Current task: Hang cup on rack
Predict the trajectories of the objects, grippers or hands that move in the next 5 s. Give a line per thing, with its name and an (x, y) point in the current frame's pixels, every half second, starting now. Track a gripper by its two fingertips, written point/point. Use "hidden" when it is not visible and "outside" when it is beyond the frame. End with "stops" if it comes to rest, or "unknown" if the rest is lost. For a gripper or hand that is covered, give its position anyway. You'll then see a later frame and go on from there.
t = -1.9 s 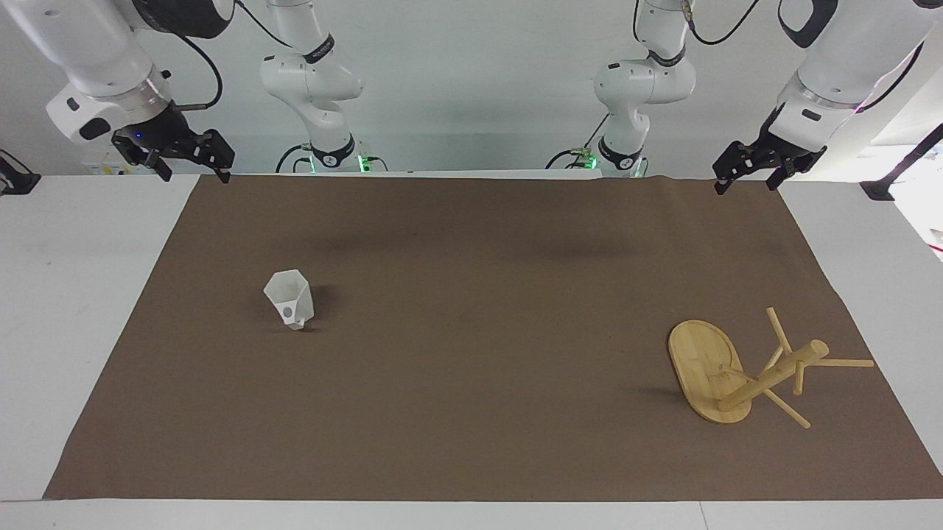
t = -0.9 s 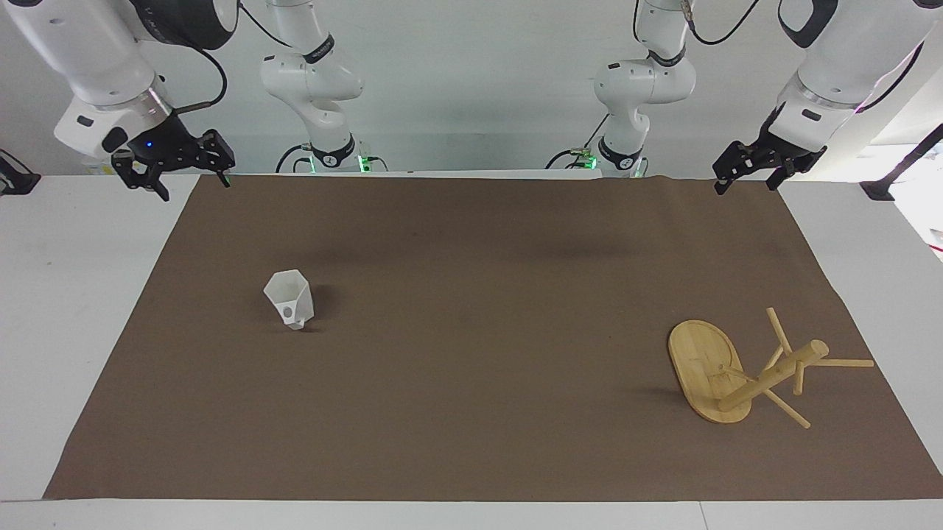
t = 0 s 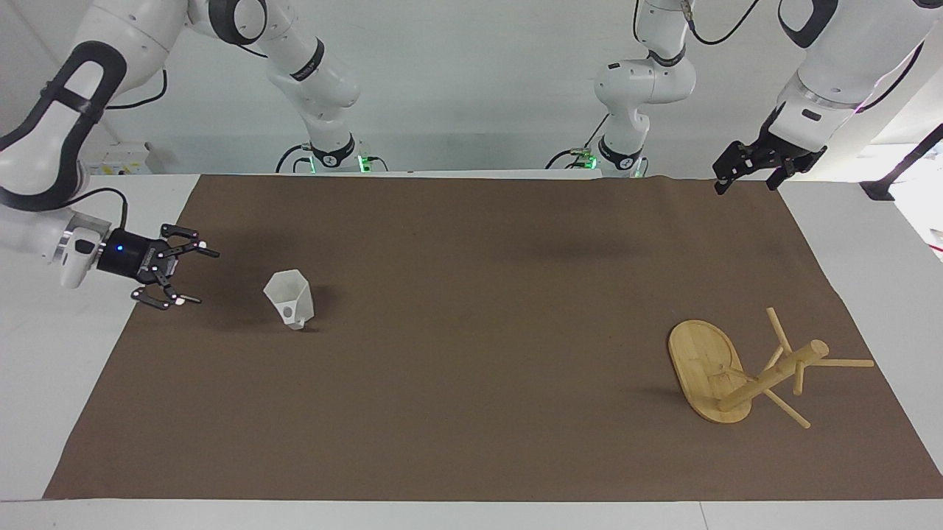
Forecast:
white faceted cup: (290, 299) (290, 299) (291, 299) (292, 299) (292, 299) (292, 299) (299, 295) (337, 303) (444, 314) (519, 318) (543, 308)
robot's right gripper: (203, 301)/(219, 258) (248, 313)/(257, 277) (266, 319)/(273, 284) (279, 325)/(287, 289) (295, 322)/(300, 288) (307, 318)/(310, 285) (315, 314)/(317, 288) (353, 324)/(355, 294) (468, 343)/(475, 308) (530, 340)/(540, 307) (547, 332)/(555, 299)

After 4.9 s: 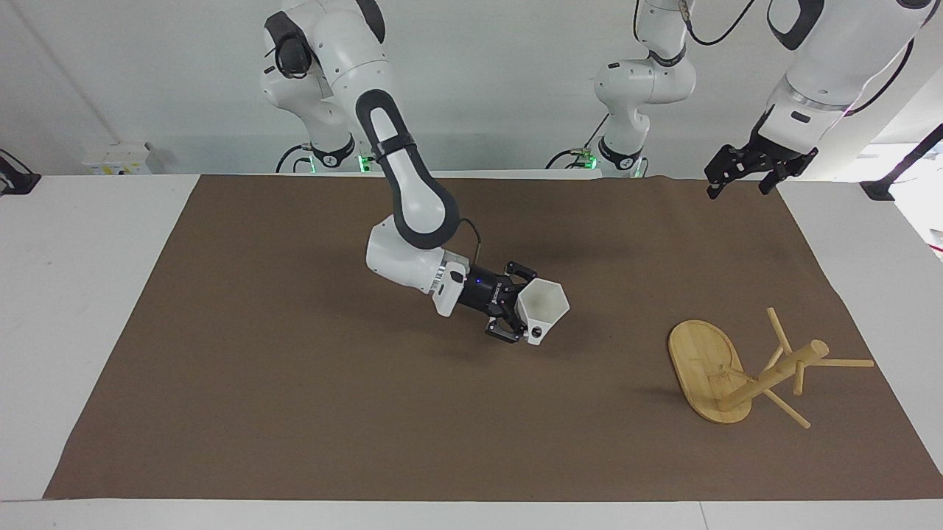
white faceted cup: (542, 309) (553, 298) (554, 297) (553, 299) (551, 300) (553, 305) (575, 316) (639, 330) (640, 332) (648, 343) (669, 357)
robot's left gripper: (715, 194)/(763, 189) (609, 255)/(647, 239) (578, 287)/(615, 269) (571, 295)/(595, 284) (572, 294)/(575, 293) (571, 295)/(573, 295) (588, 304)/(590, 303) (663, 315)/(664, 314) (657, 316)/(658, 316) (665, 327)/(666, 326) (680, 337)/(681, 337)
robot's right gripper: (544, 334)/(553, 300) (559, 324)/(563, 294) (560, 323)/(563, 294) (558, 325)/(562, 296) (557, 326)/(561, 297) (555, 328)/(560, 298) (527, 338)/(534, 298) (439, 344)/(446, 306) (336, 329)/(344, 286) (266, 293)/(295, 252) (200, 239)/(252, 214)

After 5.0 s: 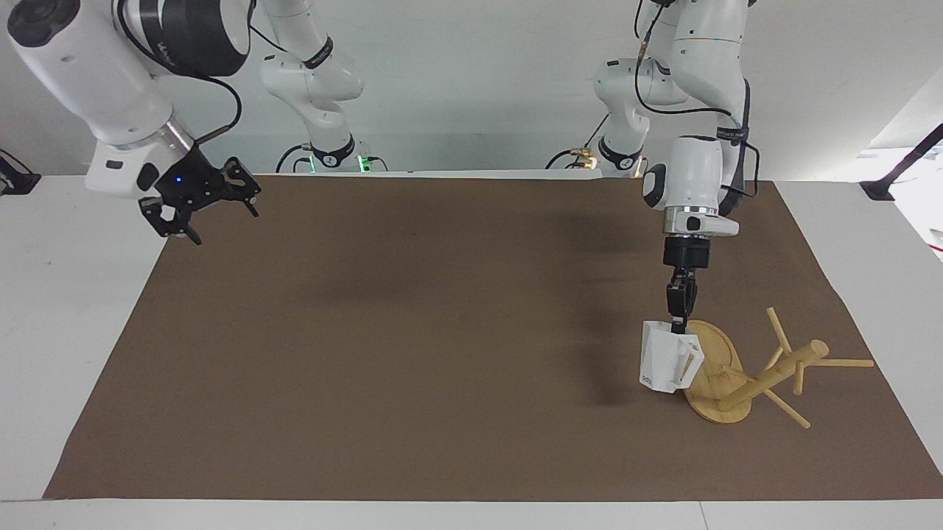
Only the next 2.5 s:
white faceted cup: (669, 358) (687, 361) (706, 365) (721, 381) stops
robot's left gripper: (680, 337)/(681, 337) (695, 340)/(695, 340) (710, 343)/(710, 342) (712, 347)/(710, 340) (713, 327)/(717, 303) (750, 246)/(781, 228)
robot's right gripper: (199, 237)/(252, 213) (173, 193)/(228, 187) (183, 182)/(236, 179) stops

